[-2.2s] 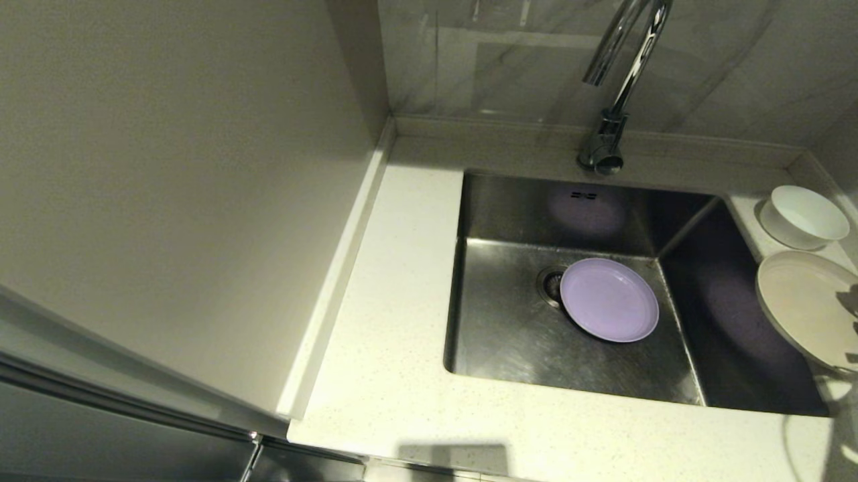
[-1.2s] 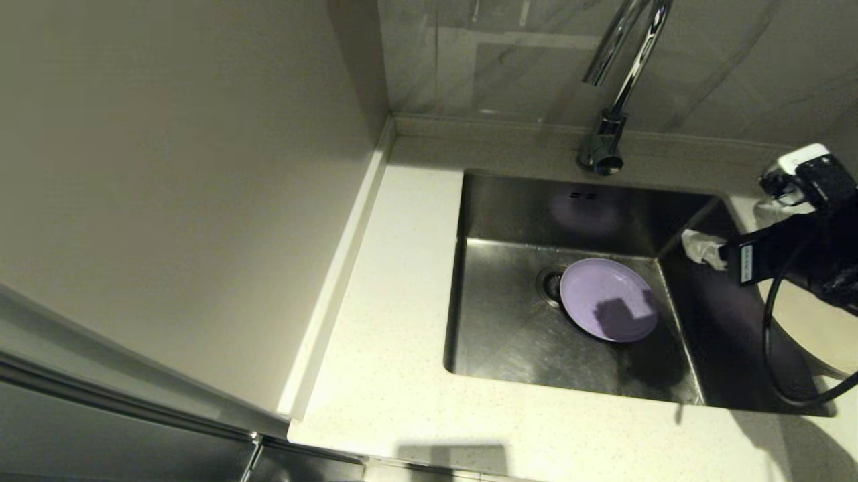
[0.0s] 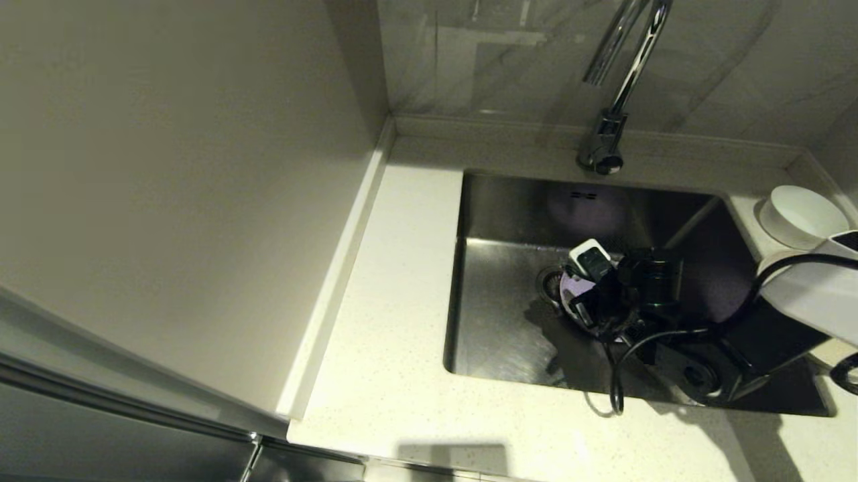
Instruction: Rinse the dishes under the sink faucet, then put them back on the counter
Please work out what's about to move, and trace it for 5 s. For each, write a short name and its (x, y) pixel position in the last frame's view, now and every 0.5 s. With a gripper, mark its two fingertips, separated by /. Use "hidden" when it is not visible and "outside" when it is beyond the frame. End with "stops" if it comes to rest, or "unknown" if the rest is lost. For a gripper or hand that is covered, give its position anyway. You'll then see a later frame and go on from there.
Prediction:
robot's right gripper: (567, 289)/(614, 265) (550, 295)/(593, 273) (553, 305)/(594, 285) (553, 310)/(594, 292) (562, 306)/(600, 291) (586, 284)/(587, 283) (594, 270)/(596, 270) (580, 278)/(604, 269) (566, 278)/(602, 265) stops

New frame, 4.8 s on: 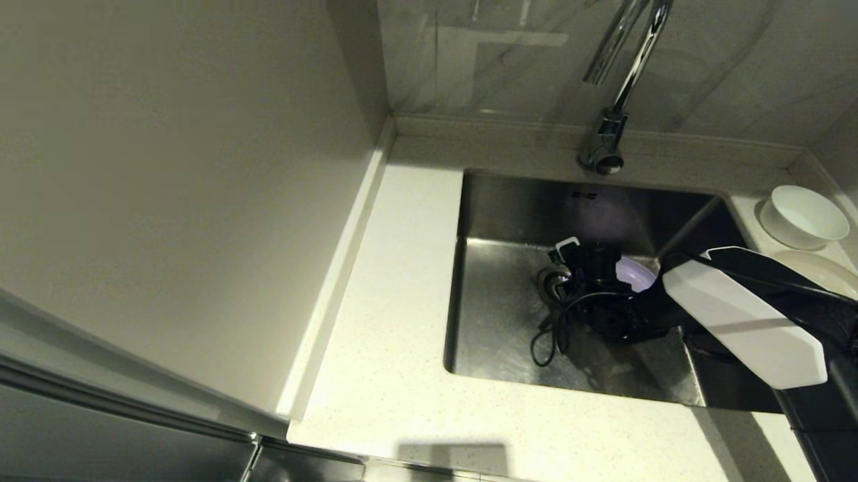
purple plate: (617, 299) (621, 294) (630, 285) (639, 286) (592, 254) (583, 215) (606, 251) (629, 287) (725, 303) (823, 314) hidden
robot's right gripper: (561, 281)/(601, 268) (575, 284)/(601, 275) (592, 280)/(593, 280) (590, 279)/(591, 279) (552, 238)/(553, 238) (567, 143)/(568, 144) (578, 238)/(579, 239) (605, 209)/(606, 210) (656, 250)/(658, 250) (797, 311)/(799, 310) outside

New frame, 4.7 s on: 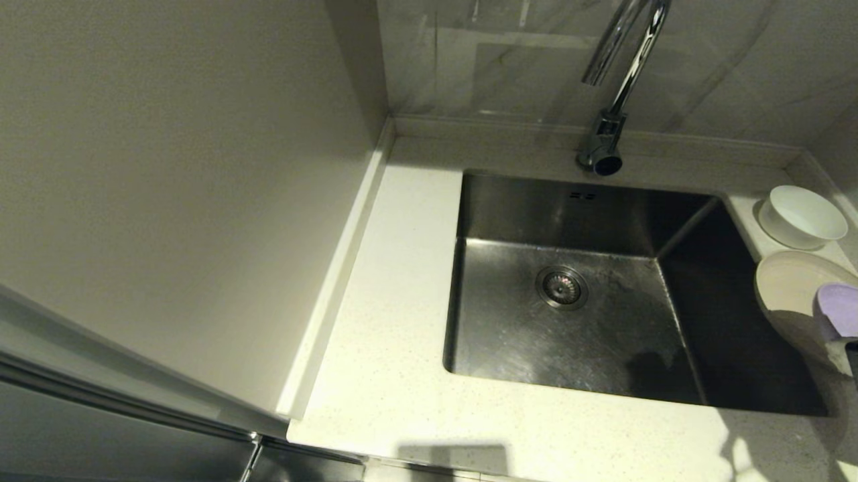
purple plate: (857, 325) hidden hidden hidden hidden (857, 417) (854, 432) (854, 446) stops
robot's right gripper: (836, 343)/(838, 342) outside outside outside (851, 433)/(853, 433) (841, 430)/(843, 430) (828, 425)/(846, 423) (796, 381)/outside (809, 330)/outside outside outside

